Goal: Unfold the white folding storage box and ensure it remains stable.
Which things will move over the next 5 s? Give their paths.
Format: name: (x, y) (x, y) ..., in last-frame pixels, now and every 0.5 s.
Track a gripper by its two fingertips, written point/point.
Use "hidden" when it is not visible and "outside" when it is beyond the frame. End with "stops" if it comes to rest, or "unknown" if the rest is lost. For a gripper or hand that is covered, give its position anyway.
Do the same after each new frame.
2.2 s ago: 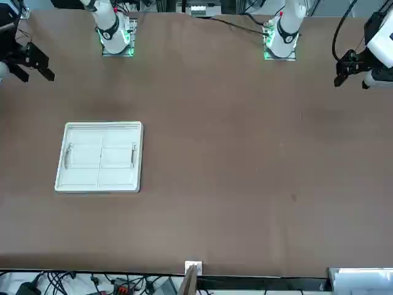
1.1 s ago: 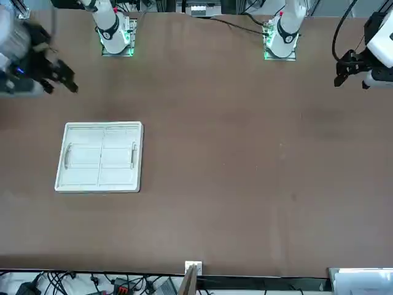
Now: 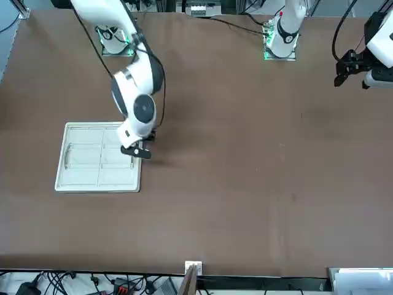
left gripper: (149, 143)/(134, 143) (149, 155)/(136, 155) (147, 158)/(135, 158) (146, 157)/(134, 157) (146, 157)/(134, 157) (143, 157)/(134, 157) (141, 157)/(134, 156) (139, 156)/(134, 155) stops

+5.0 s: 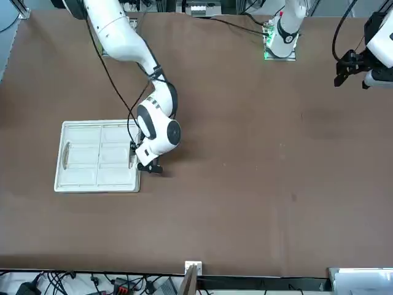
white folding storage box: (99, 156) (98, 155) (97, 154) (94, 152) (92, 152) (90, 151) (88, 152) (86, 152) stops
left gripper: (137, 155)/(133, 154) (135, 154)/(131, 153) (133, 152)/(129, 151) (131, 149)/(127, 147) (129, 148)/(125, 146) (128, 148)/(123, 145) (126, 148)/(122, 146) (125, 148)/(120, 146) (124, 148)/(120, 145) (124, 146)/(120, 144) (123, 144)/(119, 142)

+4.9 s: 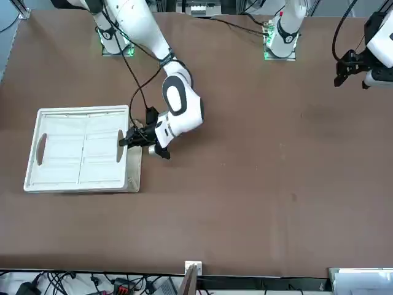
left gripper: (123, 145)/(119, 143) (123, 142)/(119, 140) (123, 140)/(119, 138) (123, 139)/(119, 136) (123, 138)/(119, 136) (123, 138)/(119, 136) (123, 137)/(118, 134) (123, 136)/(118, 133) (124, 136)/(117, 131) (126, 134)/(113, 124) (127, 129)/(111, 119)

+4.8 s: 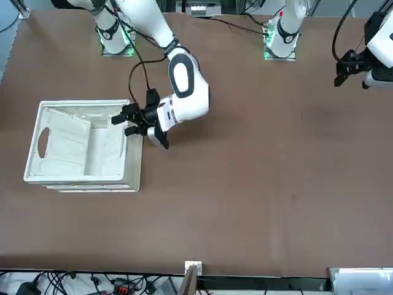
left gripper: (125, 132)/(112, 120) (128, 127)/(110, 118) (116, 124)/(102, 121) (106, 127)/(97, 126) (98, 134)/(96, 132) (106, 141)/(105, 138) (115, 147)/(114, 145) (122, 151)/(122, 148) (126, 151)/(125, 148) (125, 151)/(125, 149) (110, 148)/(109, 146)

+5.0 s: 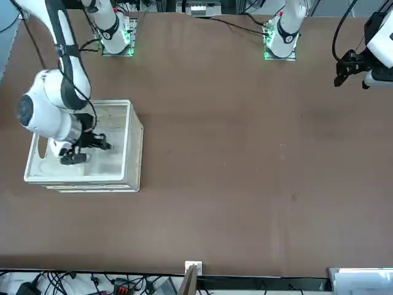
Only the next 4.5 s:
left gripper: (110, 148)/(109, 146) (90, 143)/(88, 142) (78, 141)/(75, 141) (73, 141)/(70, 141) (69, 141)/(67, 141) (70, 139)/(68, 139) (74, 129)/(70, 129) (61, 114)/(51, 115) (54, 96)/(32, 98) (46, 84)/(20, 85)

